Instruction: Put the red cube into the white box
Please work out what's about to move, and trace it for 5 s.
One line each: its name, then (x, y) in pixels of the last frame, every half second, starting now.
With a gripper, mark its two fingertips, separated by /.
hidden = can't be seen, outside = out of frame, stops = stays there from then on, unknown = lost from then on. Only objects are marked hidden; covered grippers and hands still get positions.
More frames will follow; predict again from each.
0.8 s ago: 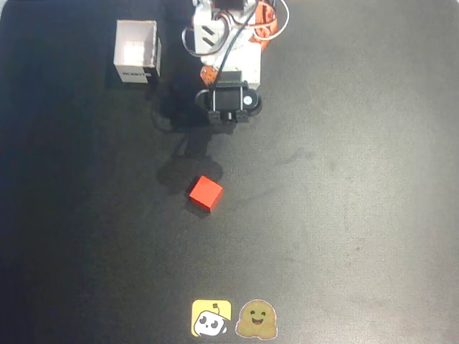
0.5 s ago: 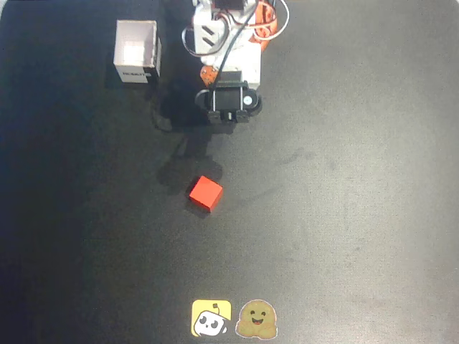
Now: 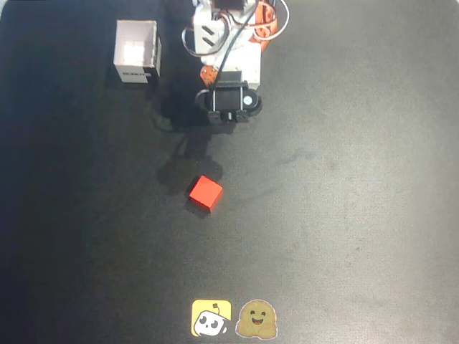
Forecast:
gripper: (235, 117)/(235, 117) (235, 117)/(235, 117) (235, 117)/(235, 117) (234, 120)/(234, 120) (230, 145)/(230, 145) (196, 206)/(196, 206) (184, 207)/(184, 207) (198, 207)/(198, 207) (198, 203)/(198, 203) (209, 192)/(197, 182) (218, 204)/(197, 187)

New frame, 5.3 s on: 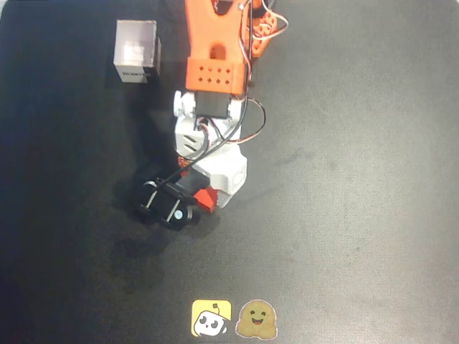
red cube: (206, 193) (208, 199) (182, 176) (152, 123) (134, 62) (133, 39) (138, 45) (141, 59) stops
gripper: (219, 206)/(198, 190) (219, 209)/(208, 201) (201, 194)/(193, 183) (138, 124)/(137, 111) (124, 66)/(125, 52) (131, 49)/(132, 36) (122, 46)/(120, 20) (104, 63)/(104, 62) (188, 156)/(188, 155) (224, 130)/(223, 130) (230, 118)/(230, 118)

